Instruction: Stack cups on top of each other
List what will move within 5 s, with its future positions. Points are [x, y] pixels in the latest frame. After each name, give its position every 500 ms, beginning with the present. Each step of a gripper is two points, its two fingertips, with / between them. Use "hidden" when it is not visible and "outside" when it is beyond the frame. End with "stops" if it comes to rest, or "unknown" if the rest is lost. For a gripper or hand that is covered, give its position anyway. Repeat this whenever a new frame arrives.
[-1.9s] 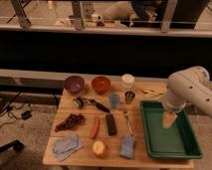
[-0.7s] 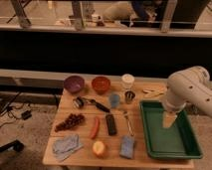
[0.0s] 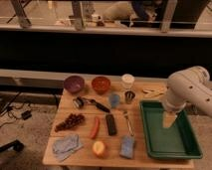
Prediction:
robot's right gripper: [166, 124]/[159, 100] [166, 124]/[159, 100] [166, 124]/[159, 100] [166, 124]/[159, 100] [166, 124]/[159, 100] [161, 122]/[155, 98] [154, 117]/[149, 94] [144, 113]/[140, 91] [138, 111]/[135, 91] [133, 111]/[130, 92] [131, 110]/[128, 91]

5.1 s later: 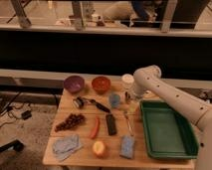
small metal cup: [130, 97] [130, 97] [130, 98] [130, 98] [130, 99] [129, 96] [128, 89] [123, 89] [118, 91] [114, 92] [114, 92]
robot's right gripper: [130, 110]/[127, 92] [129, 110]/[127, 92] [130, 109]/[128, 92] [130, 108]/[129, 96] [129, 104]/[128, 101] [129, 99]/[129, 98] [130, 92]/[130, 91] [124, 94]/[124, 92] [118, 96]/[118, 95] [114, 96]/[114, 95] [114, 97]/[114, 96]

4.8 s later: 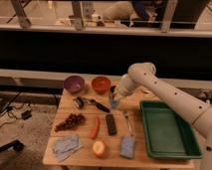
small metal cup: [114, 92] [114, 93] [114, 93] [114, 94] [114, 94] [114, 94] [114, 94] [114, 94] [114, 95] [114, 98] [114, 99]
robot's right gripper: [114, 96]/[114, 95] [114, 97]/[113, 96] [114, 97]/[113, 96] [114, 99]/[113, 95] [114, 100]/[113, 94] [114, 100]/[113, 94] [114, 100]/[113, 94] [114, 99]/[113, 95] [116, 105]/[112, 90] [117, 106]/[111, 88] [117, 106]/[111, 88]

